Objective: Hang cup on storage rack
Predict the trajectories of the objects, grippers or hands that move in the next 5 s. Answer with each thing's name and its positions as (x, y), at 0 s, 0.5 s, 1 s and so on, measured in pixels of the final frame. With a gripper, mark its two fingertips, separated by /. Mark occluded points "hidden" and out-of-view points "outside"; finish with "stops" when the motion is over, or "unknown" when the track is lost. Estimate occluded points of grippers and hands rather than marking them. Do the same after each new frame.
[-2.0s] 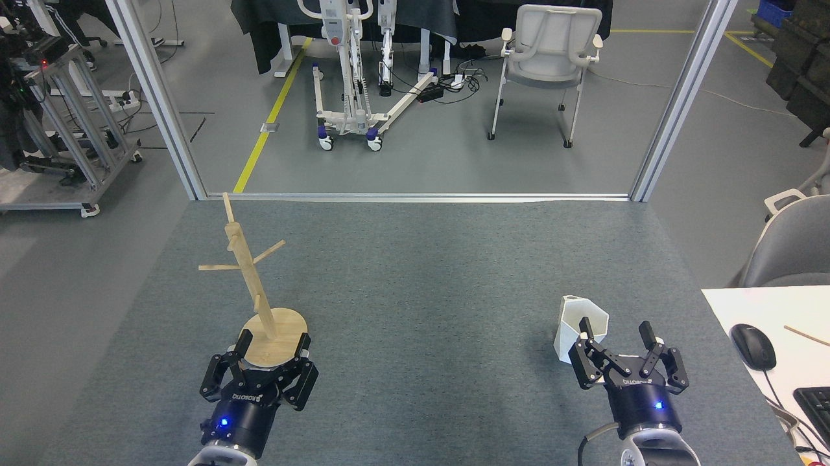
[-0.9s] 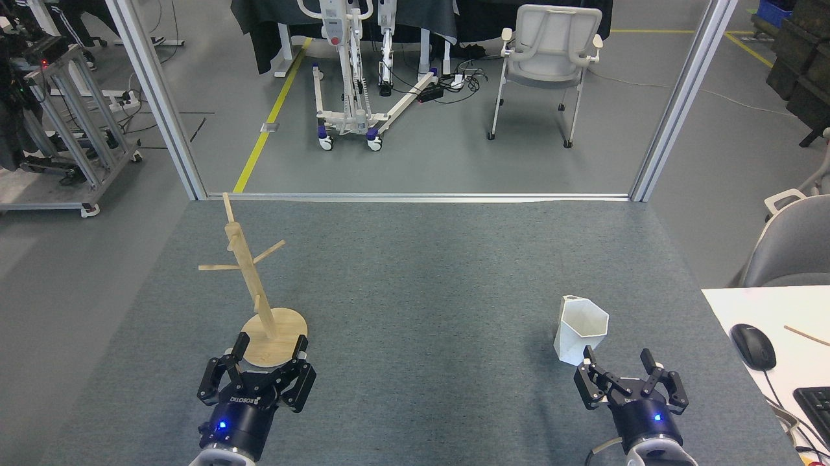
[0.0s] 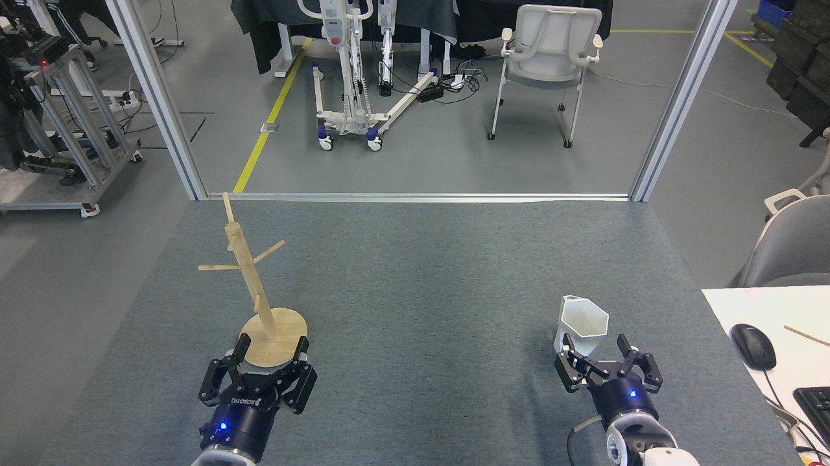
white hexagonal cup: (580, 329) (580, 329) (580, 328) (578, 326) (578, 322) (567, 295) (507, 257) (469, 205) (451, 219) (435, 225) (434, 225)
robot's left gripper: (250, 334)/(303, 337) (250, 335)/(303, 338) (250, 334)/(303, 337) (250, 334)/(303, 337) (250, 334)/(303, 337) (251, 335)/(304, 338) (251, 334)/(303, 337) (279, 334)/(331, 342) (342, 320)/(393, 326) (398, 287)/(448, 296) (400, 255)/(450, 263)
robot's right gripper: (619, 340)/(570, 340) (617, 333)/(568, 333) (613, 324)/(564, 324) (605, 321)/(558, 321) (589, 313)/(572, 314) (573, 287)/(566, 289) (515, 248)/(515, 248) (476, 191)/(476, 191) (456, 209)/(456, 209) (439, 213)/(439, 213) (438, 214)/(438, 214)

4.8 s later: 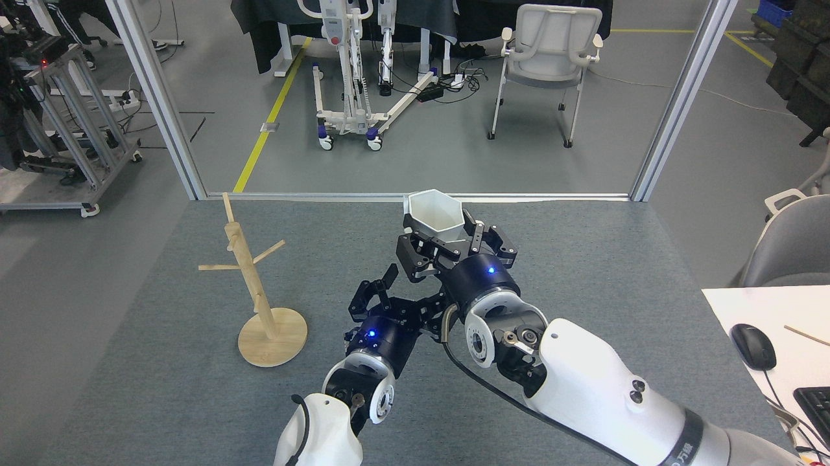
robot's left gripper: (400, 264)/(451, 273) (398, 253)/(448, 261) (397, 244)/(447, 252) (397, 255)/(446, 263) (396, 272)/(444, 279) (396, 261)/(445, 268) (398, 248)/(445, 255) (409, 248)/(437, 252) (413, 251)/(436, 255) stops
robot's right gripper: (437, 213)/(437, 213) (439, 216)/(439, 216) (440, 221)/(440, 221) (441, 224)/(441, 224) (434, 214)/(434, 214) (432, 220)/(432, 220) (432, 230)/(432, 230) (429, 238)/(429, 238) (441, 242)/(422, 243) (461, 253)/(406, 255) (461, 247)/(406, 249)

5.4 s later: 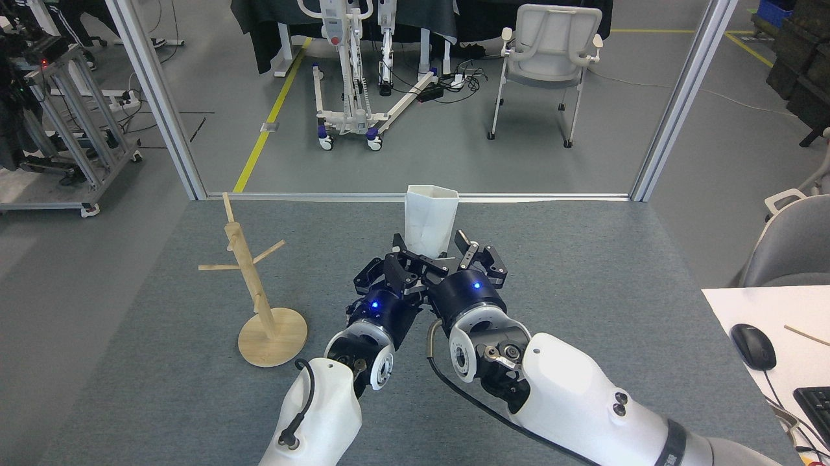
white hexagonal cup: (429, 224) (431, 220) (428, 219) (401, 227) (343, 243) (286, 270) (275, 290) (275, 303) (248, 302) (225, 301) (212, 298)
robot's left gripper: (419, 247)/(438, 251) (421, 245)/(437, 248) (421, 240)/(432, 242) (402, 254)/(406, 255) (338, 266)/(342, 267) (284, 296)/(284, 296) (274, 317)/(274, 317) (288, 331)/(288, 331) (238, 330)/(238, 330) (231, 322)/(231, 322) (216, 323)/(216, 323)
robot's right gripper: (460, 238)/(404, 241) (473, 213)/(417, 215) (517, 179)/(462, 181) (637, 219)/(587, 217) (689, 279)/(635, 277) (682, 295)/(629, 294) (660, 304)/(607, 304) (644, 332)/(587, 336) (649, 343)/(589, 345) stops

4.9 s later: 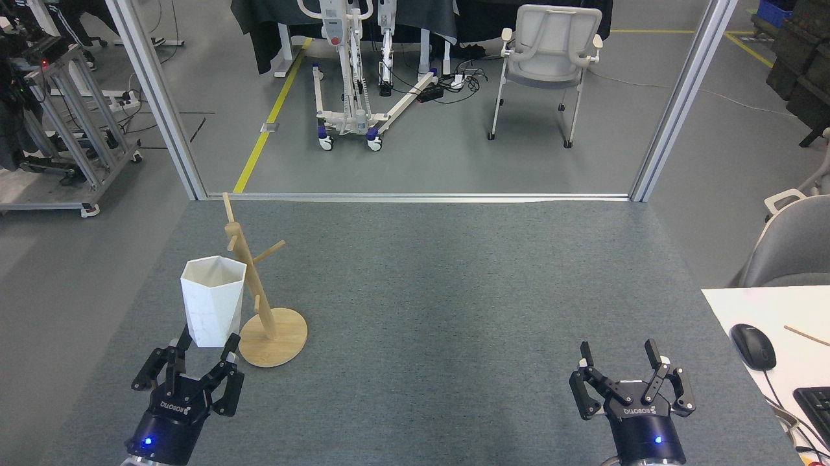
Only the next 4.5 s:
white hexagonal cup: (213, 300) (206, 285) (206, 281) (206, 282) (209, 281) (217, 286) (227, 298) stops
robot's left gripper: (217, 324)/(217, 324) (212, 309)/(212, 309) (212, 304)/(212, 304) (212, 306)/(212, 306) (214, 305)/(214, 305) (213, 304)/(227, 307) (185, 307)/(238, 316) (184, 314)/(237, 323) (177, 368)/(235, 375) (323, 327)/(376, 338)
robot's right gripper: (649, 342)/(590, 345) (651, 341)/(592, 343) (658, 341)/(598, 342) (656, 341)/(596, 342) (655, 342)/(595, 342) (653, 342)/(593, 342) (653, 341)/(593, 342) (653, 340)/(594, 341) (641, 332)/(582, 330) (625, 341)/(568, 343)

